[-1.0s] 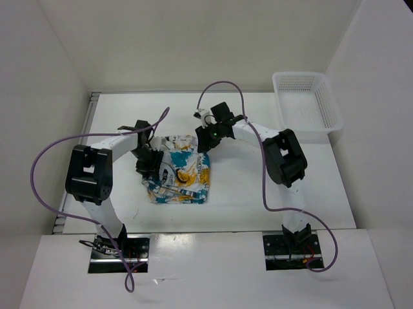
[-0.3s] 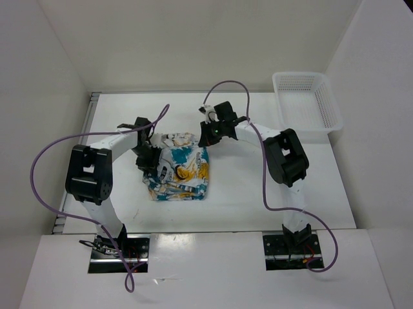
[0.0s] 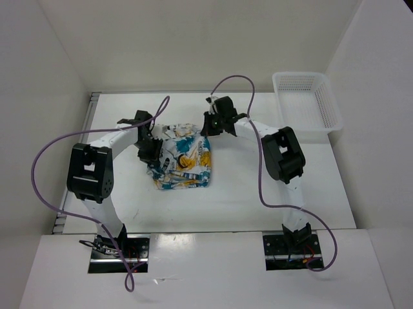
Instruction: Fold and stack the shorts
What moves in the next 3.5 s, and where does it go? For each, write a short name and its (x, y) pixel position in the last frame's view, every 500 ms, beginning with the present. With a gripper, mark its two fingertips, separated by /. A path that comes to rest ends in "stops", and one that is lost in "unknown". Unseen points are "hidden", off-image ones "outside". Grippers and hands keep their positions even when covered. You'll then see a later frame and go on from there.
teal, yellow and white patterned shorts: (181, 157) (181, 155) (181, 155) (179, 154) (190, 154) stops
robot's left gripper: (154, 166)/(158, 167) (153, 151)/(166, 152) (151, 142)/(163, 143) (156, 142)/(159, 142) (169, 137)/(169, 137) (146, 119)/(156, 121) (90, 129)/(108, 126) (89, 130)/(108, 127)
robot's right gripper: (202, 134)/(202, 134) (201, 124)/(212, 123) (200, 171)/(212, 169) (205, 173)/(205, 173) (210, 178)/(219, 178) (231, 139)/(250, 140) (260, 130)/(281, 135) (262, 131)/(283, 137)

